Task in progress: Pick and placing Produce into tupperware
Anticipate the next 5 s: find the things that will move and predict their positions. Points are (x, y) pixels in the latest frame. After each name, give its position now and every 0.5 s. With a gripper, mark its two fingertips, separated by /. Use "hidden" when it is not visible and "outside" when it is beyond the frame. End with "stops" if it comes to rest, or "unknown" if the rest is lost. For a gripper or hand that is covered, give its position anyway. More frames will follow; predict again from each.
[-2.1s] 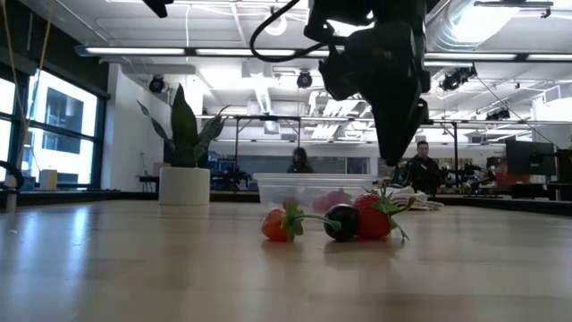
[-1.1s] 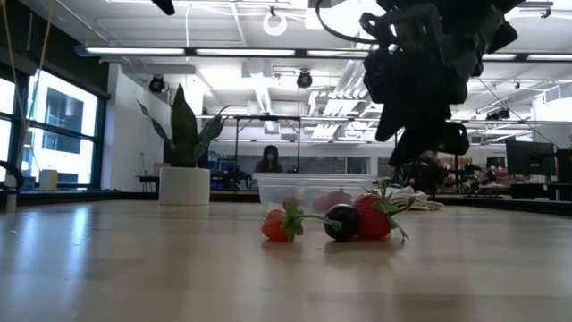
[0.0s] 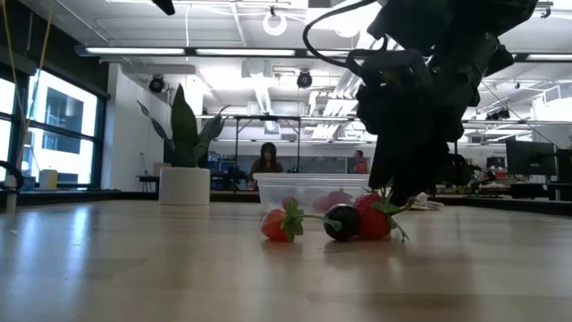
medium red strawberry: hidden (364, 197) (344, 161) (329, 155) (319, 184) (312, 200) stops
robot's left gripper: (172, 14)/(181, 0) (172, 15)/(181, 0) (172, 15)/(180, 1) (173, 14)/(181, 0) (173, 14)/outside (174, 13)/outside (210, 23)/(208, 8) (305, 62)/(296, 43) (334, 102)/(310, 87) (318, 200)/(276, 202) (315, 240)/(282, 251)
robot's right gripper: (373, 190)/(388, 209) (373, 195)/(374, 196) (338, 123)/(338, 123) (335, 144)/(335, 144) (323, 171)/(323, 171) (315, 159)/(323, 166) (372, 59)/(379, 66) outside stops

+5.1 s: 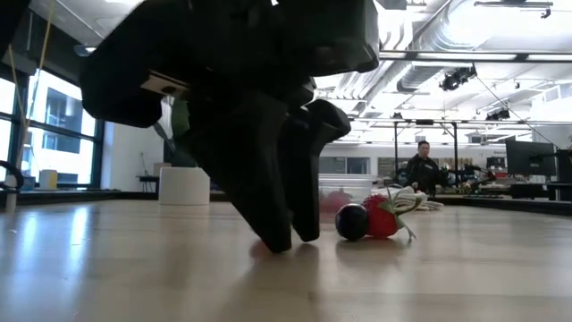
small orange-red strawberry: hidden (269, 212) (338, 121) (313, 142) (300, 164) (293, 197) (290, 204) stops
robot's left gripper: (312, 241)/(286, 250) (306, 237)/(305, 237) (380, 108)/(380, 108) (330, 149)/(330, 149) (320, 174)/(320, 174) (311, 176)/(312, 177) (312, 144)/(304, 145) (302, 130)/(293, 129) (309, 119)/(285, 115) (341, 156)/(318, 158) (344, 207)/(319, 218)

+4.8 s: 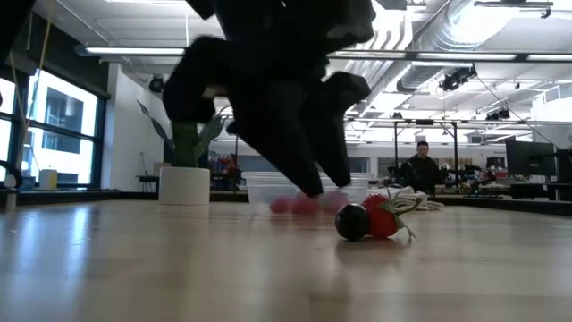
large red strawberry: (381, 216) (383, 216) (409, 220) (430, 223) stops
dark cherry: (352, 222) (358, 222) (369, 223) (377, 224) stops
robot's left gripper: (344, 185)/(318, 192) (371, 195)/(349, 206) (367, 223)/(346, 236) (300, 182)/(286, 183) (200, 78)/(187, 73) (148, 15)/(140, 6) (137, 2)/outside (135, 2)/outside (138, 3)/outside (139, 4)/outside (141, 4)/outside
robot's right gripper: outside outside outside outside outside outside/(403, 2) (397, 117)/(400, 126) (363, 134)/(366, 141) (403, 131)/(407, 146) (402, 152)/(396, 168) (408, 181)/(402, 197)

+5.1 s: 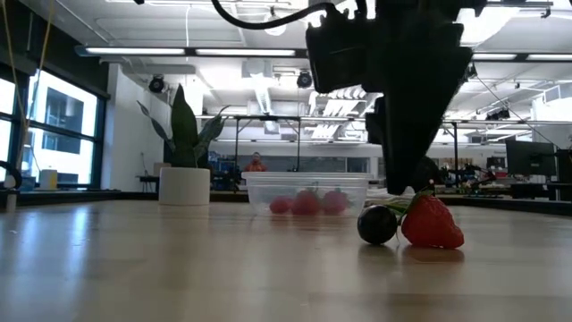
large red strawberry: (430, 223) (430, 223) (447, 222) (435, 191) (369, 145) (336, 160) (331, 194) (331, 202) stops
dark cherry: (377, 224) (376, 224) (351, 224) (359, 224) (356, 224) (354, 224) (343, 224) (350, 224) stops
robot's left gripper: (141, 4)/outside (141, 4)/outside (141, 4)/outside (141, 4)/outside (140, 4)/outside (140, 5)/outside (141, 5)/outside (205, 25)/(198, 13) (283, 106)/(265, 102) (331, 128)/(309, 126) (353, 179)/(328, 187)
robot's right gripper: (405, 180)/(400, 197) (396, 204)/(391, 216) (398, 232)/(395, 236) (391, 215)/(391, 215) (324, 125)/(324, 125) (305, 156)/(305, 156) (305, 149)/(310, 155) (377, 44)/(384, 57) (401, 19)/(408, 34) outside/(415, 9) outside

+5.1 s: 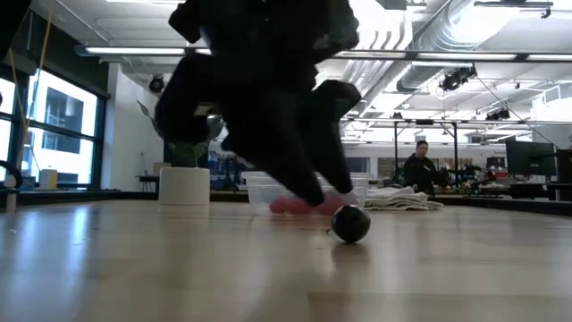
dark cherry: (350, 224) (458, 230) (479, 226) (495, 224) (489, 224) (482, 224) (477, 224) (473, 224) (455, 199) (392, 155) (308, 140)
robot's left gripper: (350, 189)/(324, 199) (357, 224)/(331, 239) (320, 191)/(306, 195) (211, 48)/(209, 43) outside outside stops
robot's right gripper: outside outside outside (497, 29)/(507, 44) (475, 91)/(490, 108) (522, 163)/(540, 174) (504, 221)/(523, 223) (489, 227)/(510, 228) (521, 263)/(524, 262) (395, 131)/(395, 131) (318, 152)/(318, 152)

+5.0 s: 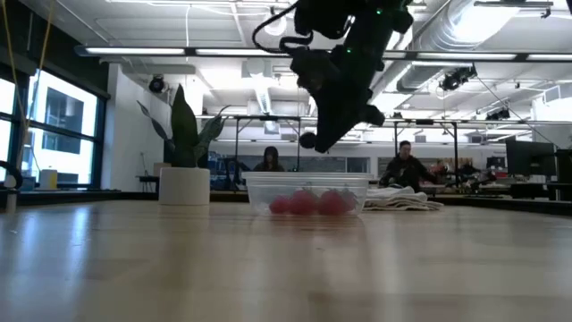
robot's left gripper: outside outside outside outside outside (173, 10)/(175, 2) (172, 28)/(173, 26) (171, 50)/(171, 50) (154, 74)/(154, 74) (149, 91)/(149, 91) (150, 91)/(150, 91)
robot's right gripper: (318, 152)/(318, 152) (326, 160)/(335, 163) (380, 162)/(382, 162) (375, 187)/(375, 187) (354, 186)/(354, 186) (354, 121)/(354, 121) (372, 89)/(372, 89) outside (453, 28)/(453, 28) (446, 90)/(446, 90) (444, 94)/(444, 94)

